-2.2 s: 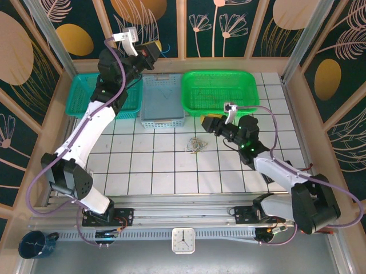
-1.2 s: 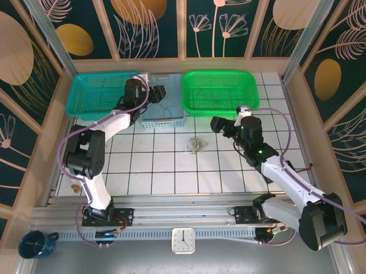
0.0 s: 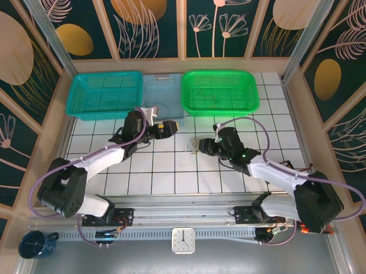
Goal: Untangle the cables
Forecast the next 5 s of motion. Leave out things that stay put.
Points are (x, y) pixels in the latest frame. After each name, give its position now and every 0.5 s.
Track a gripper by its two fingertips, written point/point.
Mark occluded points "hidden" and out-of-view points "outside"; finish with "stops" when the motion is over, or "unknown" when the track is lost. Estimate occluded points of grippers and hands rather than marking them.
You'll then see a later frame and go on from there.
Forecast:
yellow cable: (197, 146) (197, 146) (197, 145) (197, 142) (198, 138) (199, 137) (200, 134) (203, 127) (206, 121) (207, 127) (204, 130)
robot's left gripper: (163, 126)/(177, 125) (163, 129)/(176, 125) (163, 128)/(176, 124) (164, 128)/(176, 124) (165, 129)/(178, 127) (174, 138)/(187, 137) (182, 136)/(196, 138) (178, 142)/(194, 145) (177, 143)/(193, 146) (179, 126)/(194, 129) (189, 116)/(202, 118)
robot's right gripper: (200, 143)/(208, 143) (194, 139)/(203, 138) (196, 139)/(202, 138) (197, 133)/(197, 133) (198, 128)/(199, 128) (201, 124)/(201, 124) (202, 125)/(202, 125) (208, 111)/(208, 111) (213, 108)/(213, 108) (212, 116)/(212, 116) (209, 121)/(209, 121)

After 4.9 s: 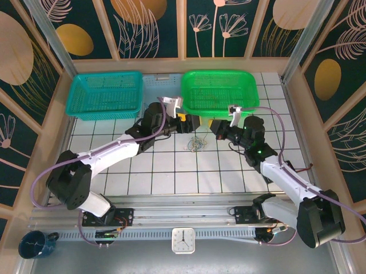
yellow cable: (204, 130) (203, 130) (201, 129) (199, 129) (198, 128) (198, 128) (197, 128) (197, 128) (196, 126) (197, 120) (210, 103)
robot's left gripper: (188, 117)/(200, 118) (191, 119)/(202, 121) (192, 122)/(202, 123) (191, 119)/(198, 120) (193, 115)/(193, 115) (187, 119)/(195, 121) (191, 121)/(198, 123) (193, 121)/(197, 121) (193, 116)/(193, 116) (191, 107)/(191, 107) (181, 114)/(188, 116)
robot's right gripper: (209, 121)/(209, 121) (208, 120)/(208, 120) (204, 121)/(205, 121) (201, 123)/(201, 123) (201, 124)/(202, 124) (203, 123)/(203, 123) (200, 122)/(200, 122) (198, 121)/(198, 121) (199, 122)/(199, 122) (197, 126)/(197, 126) (215, 89)/(215, 89)

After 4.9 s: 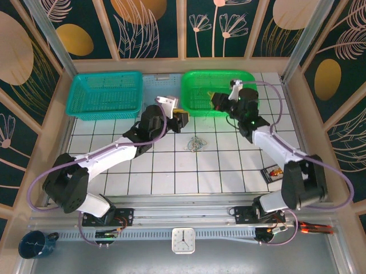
yellow cable: (209, 105) (214, 96) (212, 98) stops
robot's left gripper: (183, 111)/(188, 113) (176, 118)/(190, 121) (174, 120)/(191, 122) (174, 123)/(190, 125) (175, 129)/(191, 131) (177, 134)/(190, 135) (180, 137)/(191, 138) (184, 138)/(196, 139) (182, 143)/(194, 144) stops
robot's right gripper: (213, 95)/(213, 95) (217, 81)/(219, 83) (216, 82)/(221, 86) (204, 122)/(211, 124) (210, 139)/(215, 140) (205, 140)/(210, 141) (202, 141)/(208, 143) (200, 141)/(206, 143) (199, 141)/(206, 143) (199, 140)/(207, 143) (199, 141)/(201, 142)

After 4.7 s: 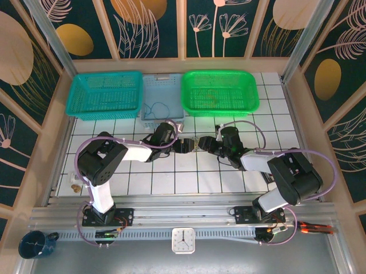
robot's left gripper: (182, 143)/(193, 144) (182, 143)/(193, 144) (182, 137)/(194, 139) (183, 136)/(195, 138) (181, 138)/(194, 140) (182, 137)/(193, 139) (183, 136)/(194, 137) (183, 139)/(192, 141) (183, 140)/(192, 141) (183, 140)/(193, 141) (179, 131)/(190, 132)

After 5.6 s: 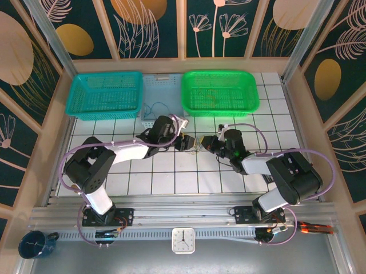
robot's left gripper: (187, 136)/(194, 140) (192, 138)/(198, 143) (194, 140)/(199, 144) (195, 143)/(199, 146) stops
robot's right gripper: (201, 140)/(201, 140) (201, 140)/(201, 140) (201, 139)/(201, 139) (201, 139)/(201, 139) (201, 136)/(206, 139) (205, 131)/(210, 134) (199, 133)/(203, 135) (198, 133)/(201, 134) (200, 135)/(203, 136) stops

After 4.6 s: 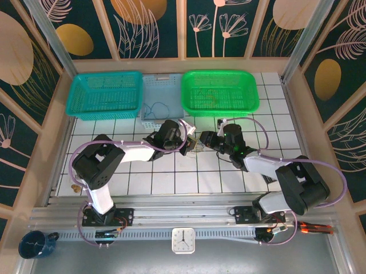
yellow cable: (197, 146) (197, 146) (198, 143) (197, 135) (194, 126) (192, 116) (192, 108) (208, 96) (220, 90) (226, 88) (226, 90)
robot's left gripper: (196, 142)/(196, 142) (196, 143)/(196, 143) (190, 139)/(197, 144) (173, 131)/(186, 139) (174, 126)/(189, 135) (181, 128)/(194, 137) (183, 130)/(195, 138) (179, 129)/(193, 137) (176, 128)/(190, 134) (170, 123)/(186, 127) (163, 120)/(180, 122)
robot's right gripper: (200, 135)/(202, 136) (200, 136)/(202, 137) (201, 134)/(201, 135) (200, 124)/(200, 124) (196, 118)/(196, 118) (195, 108)/(195, 108) (195, 102)/(196, 102) (212, 84)/(212, 84) (228, 75)/(228, 75) (229, 73)/(234, 77) (219, 84)/(225, 87)

